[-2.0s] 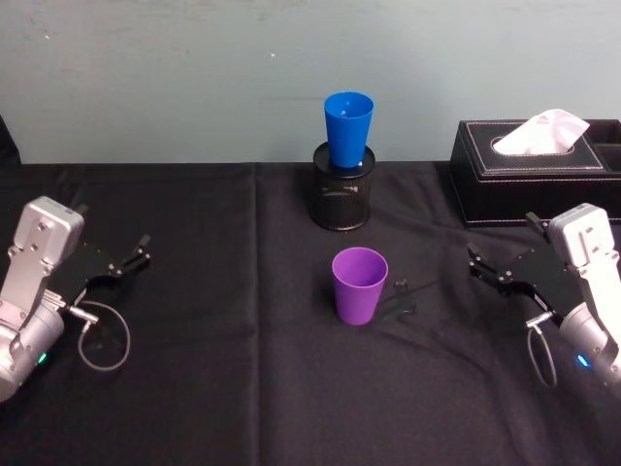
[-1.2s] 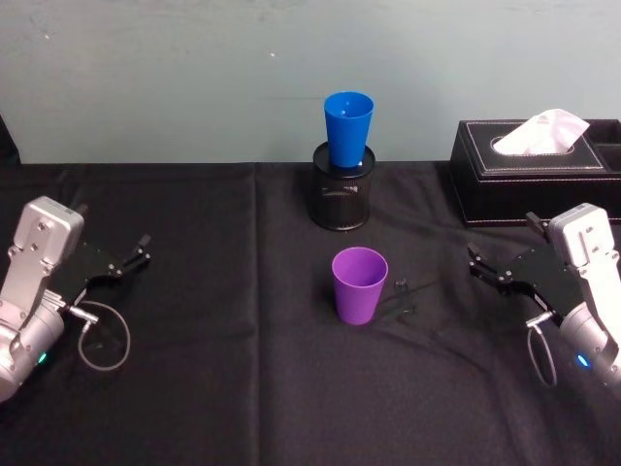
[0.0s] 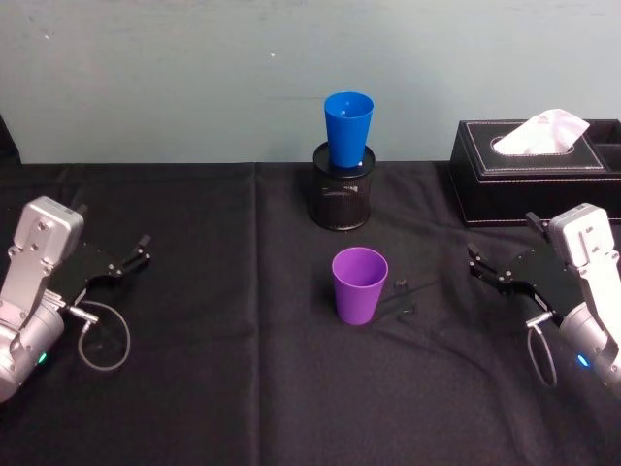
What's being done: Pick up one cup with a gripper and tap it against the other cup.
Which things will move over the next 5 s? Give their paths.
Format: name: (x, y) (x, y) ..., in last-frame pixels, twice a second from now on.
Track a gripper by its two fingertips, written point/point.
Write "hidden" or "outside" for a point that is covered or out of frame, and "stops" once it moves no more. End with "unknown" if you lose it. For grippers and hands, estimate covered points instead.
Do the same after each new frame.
robot's right gripper: (473, 247)/(528, 218) (473, 247)/(528, 218) (473, 235)/(529, 205) (453, 229)/(507, 198) (406, 303)/(447, 264) (376, 314)/(414, 274) (353, 303)/(389, 265) (335, 291)/(370, 253) (331, 289)/(367, 251) (335, 284)/(363, 255) (336, 284)/(361, 256)

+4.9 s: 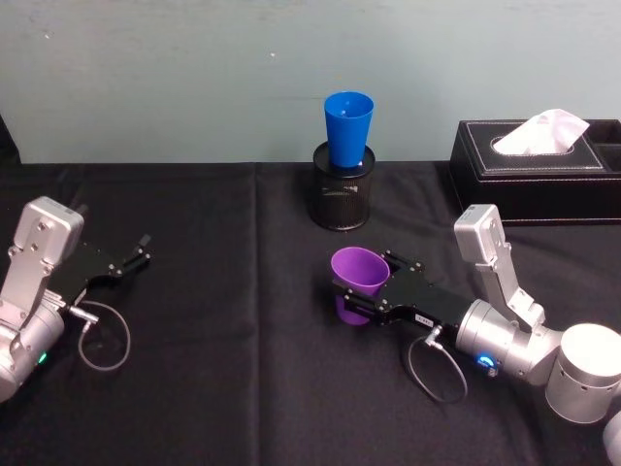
purple plastic cup: (358, 283) (358, 265) (356, 223) (350, 211) stops
robot's right gripper: (336, 283)/(362, 256) (334, 267)/(360, 239) (333, 217)/(360, 188) (325, 206)/(350, 176) stops

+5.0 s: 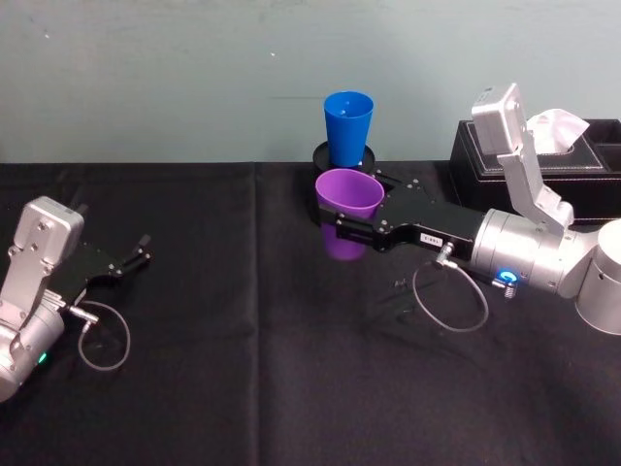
purple plastic cup: (347, 212) (348, 197) (349, 183) (351, 172) (353, 161) (355, 149) stops
robot's right gripper: (323, 210)/(349, 179) (329, 193)/(356, 166) (327, 177)/(354, 153) (328, 158)/(355, 137) (332, 146)/(359, 126) (332, 139)/(359, 120) stops

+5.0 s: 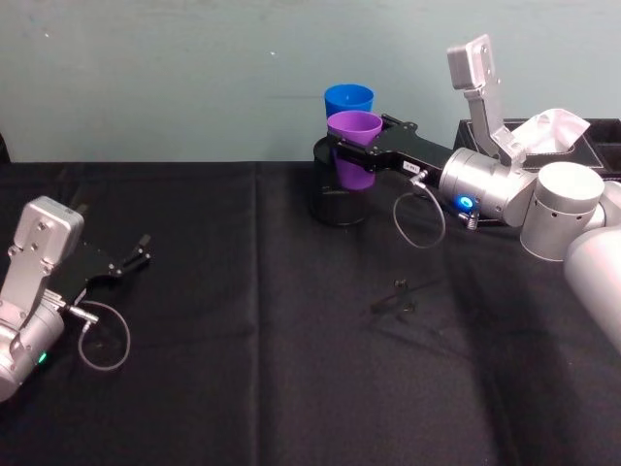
purple plastic cup: (354, 149) (354, 149) (354, 149) (354, 149) (354, 149) (353, 151) (349, 162) (344, 178) (345, 207) (347, 244) (345, 272)
robot's right gripper: (331, 136)/(358, 119) (331, 136)/(358, 119) (331, 136)/(358, 119) (331, 136)/(358, 119) (331, 136)/(358, 119) (331, 136)/(358, 119) (325, 152)/(352, 133) (319, 167)/(345, 146) (322, 198)/(346, 172) (328, 245)/(349, 215) (322, 272)/(341, 242)

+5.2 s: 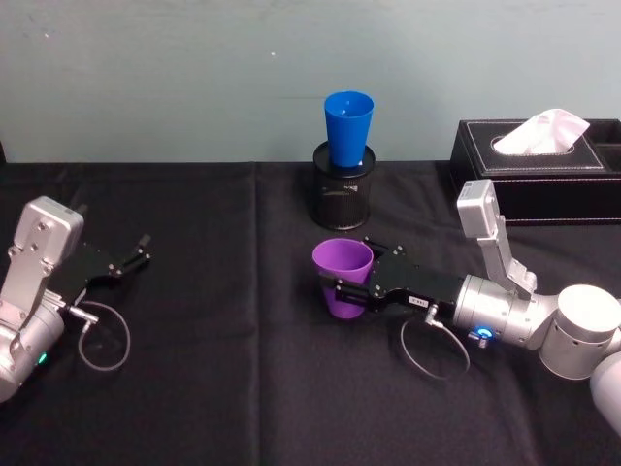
robot's right gripper: (322, 275)/(340, 245) (322, 279)/(340, 249) (319, 285)/(345, 244) (319, 285)/(345, 244) (319, 277)/(345, 233) (331, 228)/(365, 185) (385, 188)/(436, 166) (400, 203)/(452, 187) stops

